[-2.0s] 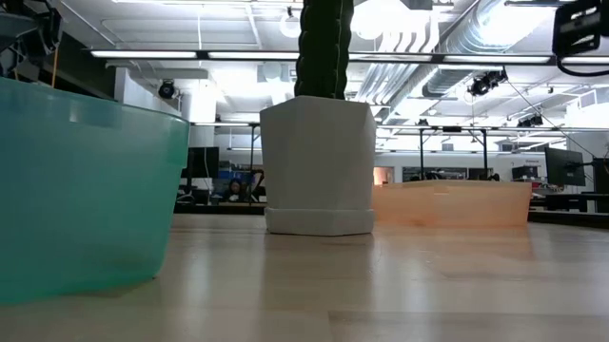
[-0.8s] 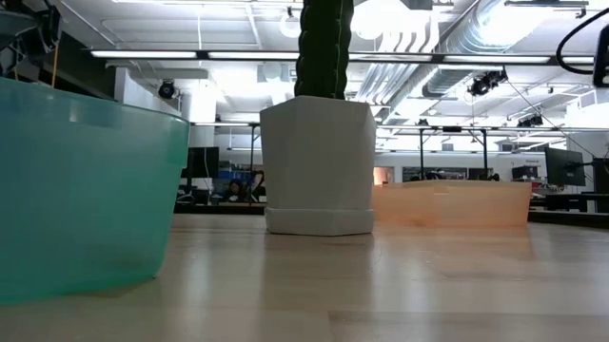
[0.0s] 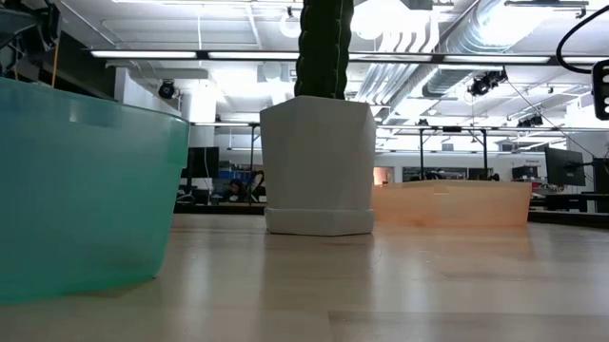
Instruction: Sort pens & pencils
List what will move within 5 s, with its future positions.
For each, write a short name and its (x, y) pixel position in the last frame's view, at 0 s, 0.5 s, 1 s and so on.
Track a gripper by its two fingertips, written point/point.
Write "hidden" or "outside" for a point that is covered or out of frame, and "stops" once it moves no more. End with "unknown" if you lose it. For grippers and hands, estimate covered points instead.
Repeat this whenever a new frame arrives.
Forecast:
robot's right gripper: outside outside outside (544, 140)/(516, 147) (507, 148)/(489, 153) stops

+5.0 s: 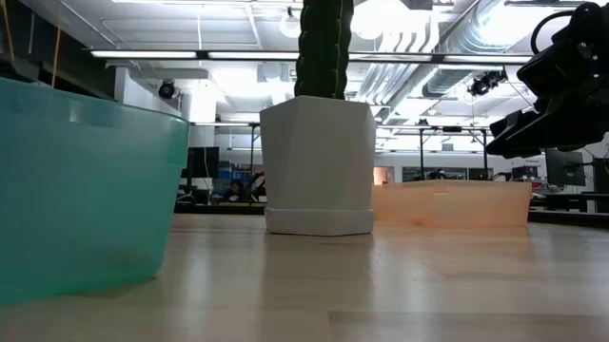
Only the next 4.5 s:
robot's left gripper: outside outside outside (121, 29)/(110, 28) (127, 51)/(116, 52) stops

